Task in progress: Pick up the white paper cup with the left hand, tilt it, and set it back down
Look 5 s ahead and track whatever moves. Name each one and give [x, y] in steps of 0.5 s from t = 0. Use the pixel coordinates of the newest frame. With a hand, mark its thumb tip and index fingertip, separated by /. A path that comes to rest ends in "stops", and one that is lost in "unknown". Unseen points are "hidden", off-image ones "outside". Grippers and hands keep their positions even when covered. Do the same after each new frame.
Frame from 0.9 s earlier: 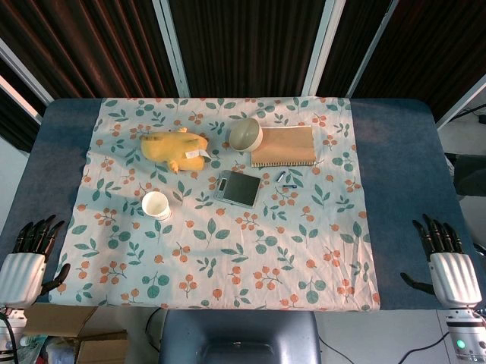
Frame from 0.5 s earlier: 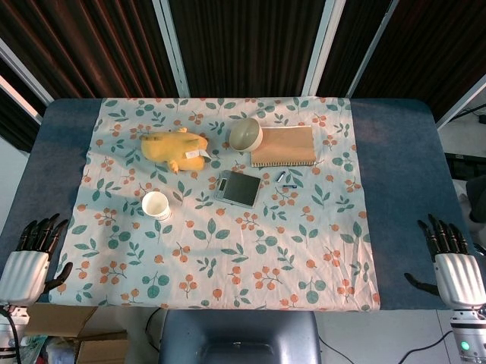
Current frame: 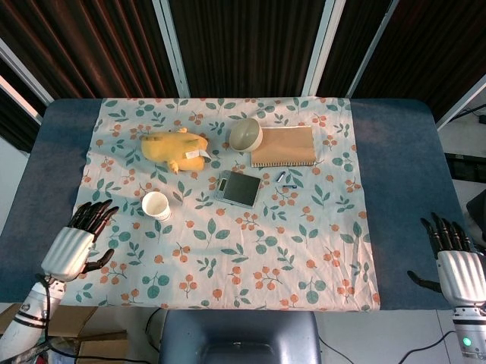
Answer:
white paper cup: [156, 206] [156, 206] [156, 206] [157, 206] [157, 206] [169, 211] [186, 221] [174, 221] [166, 225] stops
left robot hand: [112, 249]/[118, 208] [149, 231]/[167, 193] [160, 223]/[187, 191] [159, 220]/[178, 191] [158, 219]/[172, 196] [161, 224]/[176, 199] [181, 231]/[189, 212] [172, 234]/[181, 200] [159, 227]/[175, 195] [166, 235]/[187, 213] [168, 238]/[194, 216]

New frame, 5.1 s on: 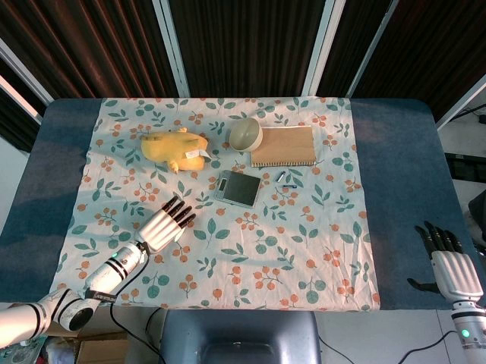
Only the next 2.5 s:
white paper cup: [166, 225] [166, 224] [175, 218] [165, 204] [153, 200] [153, 204]
left robot hand: [169, 238]/[195, 215] [167, 237]/[185, 221] [175, 230]/[187, 209] [165, 212]/[166, 188] [153, 208]/[147, 185] [153, 211]/[141, 191]

